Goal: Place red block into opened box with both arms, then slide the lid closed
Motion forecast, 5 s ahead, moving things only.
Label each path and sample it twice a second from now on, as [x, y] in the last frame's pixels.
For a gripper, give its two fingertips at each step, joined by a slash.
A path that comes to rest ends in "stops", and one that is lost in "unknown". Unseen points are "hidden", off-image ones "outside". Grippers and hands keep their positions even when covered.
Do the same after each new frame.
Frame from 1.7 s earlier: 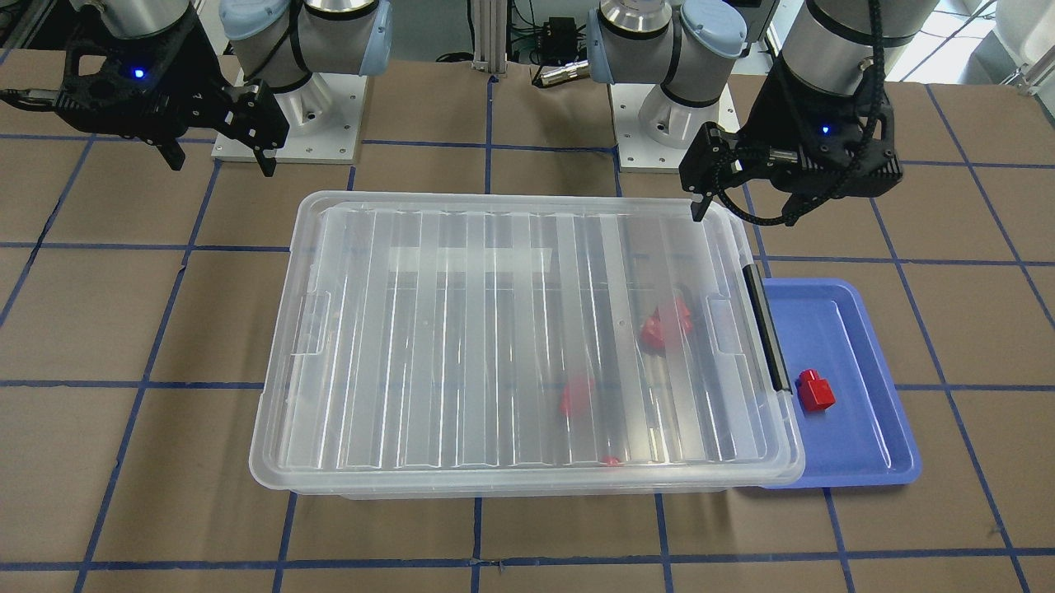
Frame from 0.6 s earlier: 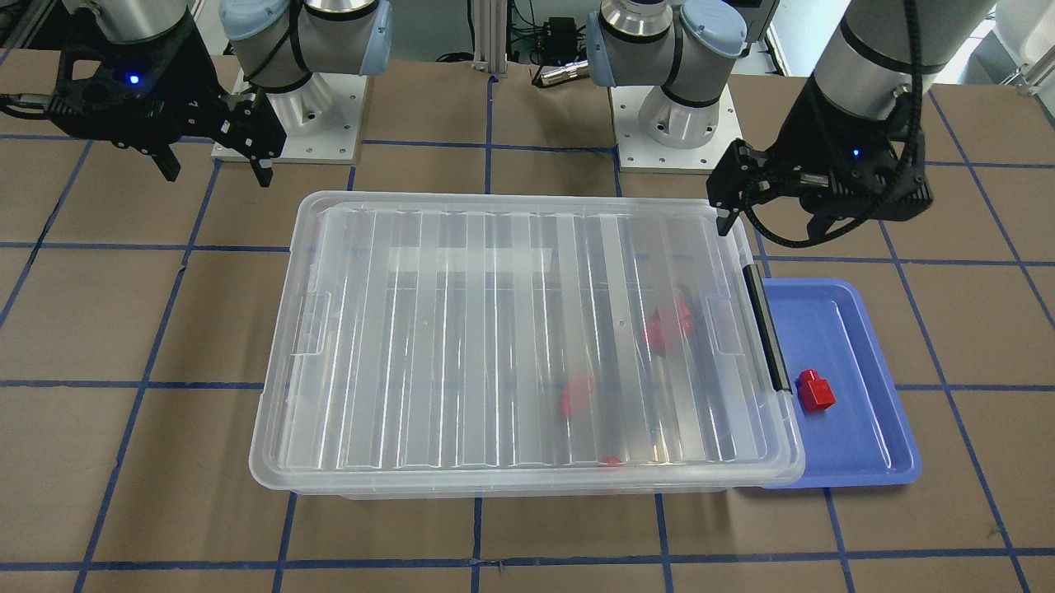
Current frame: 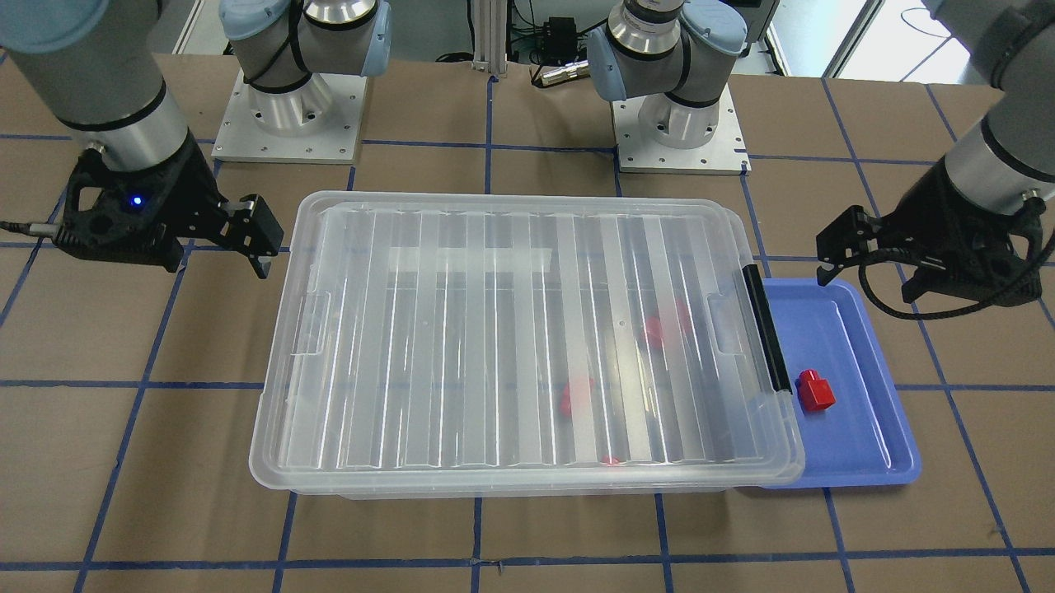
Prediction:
red block: [814, 390] [814, 390] [814, 390] [814, 392] [821, 396] [836, 401] [851, 399] [825, 384] [778, 366] [742, 365] [708, 364]
clear plastic lid: [523, 341] [523, 341] [523, 341] [523, 341] [515, 341] [496, 341] [464, 341] [427, 341] [394, 341] stops
robot's left gripper: [898, 296]/[821, 281] [919, 356]/[851, 341] [876, 386]/[815, 373] [856, 389]/[798, 381] [838, 387]/[787, 385] [826, 392]/[806, 392] [852, 398]/[830, 398] [863, 375]/[838, 374] [780, 359]/[752, 357] [730, 354]/[703, 351] [711, 361]/[687, 359]
robot's right gripper: [263, 272]/[181, 266] [274, 321]/[197, 315] [283, 335]/[208, 330] [294, 334]/[221, 331] [296, 336]/[224, 333] [281, 340]/[208, 338] [229, 343]/[154, 340] [192, 343]/[114, 343] [157, 342]/[77, 345] [140, 343]/[57, 348] [144, 337]/[62, 344]

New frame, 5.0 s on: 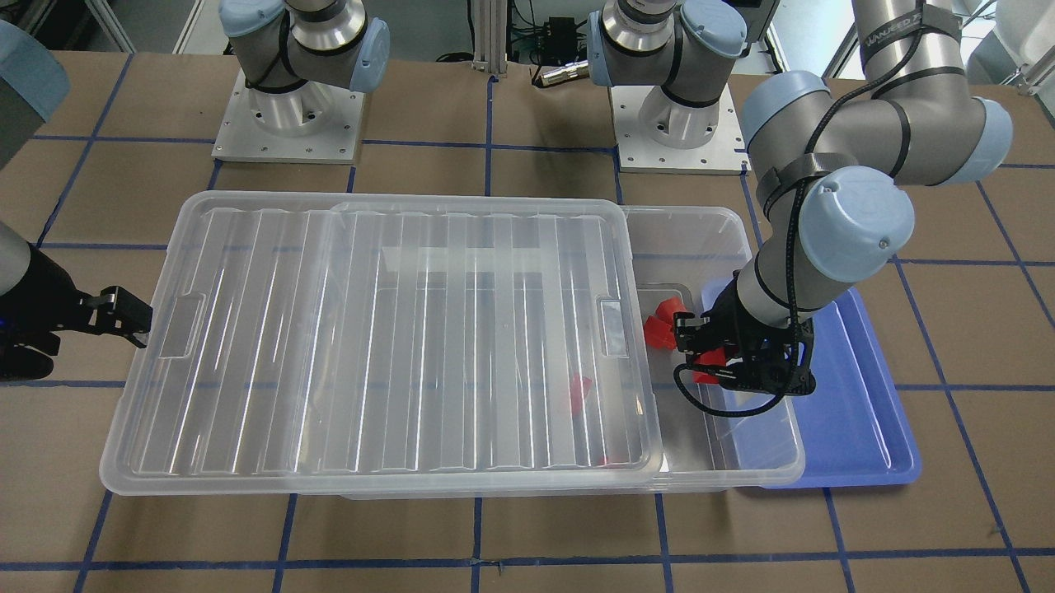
red block: [709, 364] [701, 370] [692, 375] [683, 378] [674, 380] [661, 382] [656, 385] stops
clear plastic lid: [391, 341] [389, 341] [382, 341] [368, 341] [353, 341] stops
robot's left gripper: [712, 360]/[688, 358] [703, 367]/[680, 365] [698, 370]/[674, 369] [695, 372]/[672, 371] [684, 379]/[661, 379] [669, 382]/[647, 381] [676, 387]/[639, 386] [705, 382]/[642, 380] [728, 339]/[658, 335] [762, 265]/[682, 261] [770, 225]/[688, 220]
robot's right gripper: [142, 338]/[60, 344] [160, 335]/[82, 343] [150, 340]/[71, 350] [125, 339]/[43, 349] [118, 338]/[35, 347] [103, 318]/[14, 322] [81, 272]/outside [82, 260]/outside [87, 257]/outside [93, 264]/[4, 265] [88, 286]/[2, 283]

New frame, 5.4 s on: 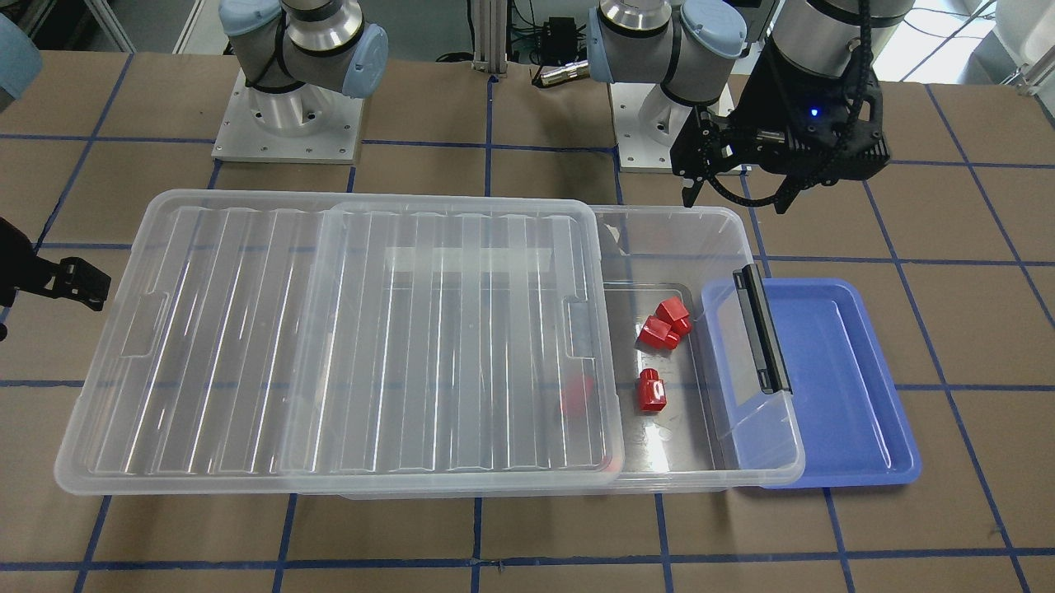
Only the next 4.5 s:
clear plastic lid: [351, 341] [351, 341] [383, 342] [418, 343] [458, 343] [498, 343] [515, 343] stops
robot's right gripper: [96, 301]/[13, 296] [107, 303]/[28, 296] [126, 305]/[51, 294] [169, 310]/[98, 296] [230, 315]/[161, 298] [259, 315]/[191, 298] [270, 315]/[202, 299] [251, 314]/[178, 299] [241, 248]/[162, 232] [263, 206]/[183, 193]

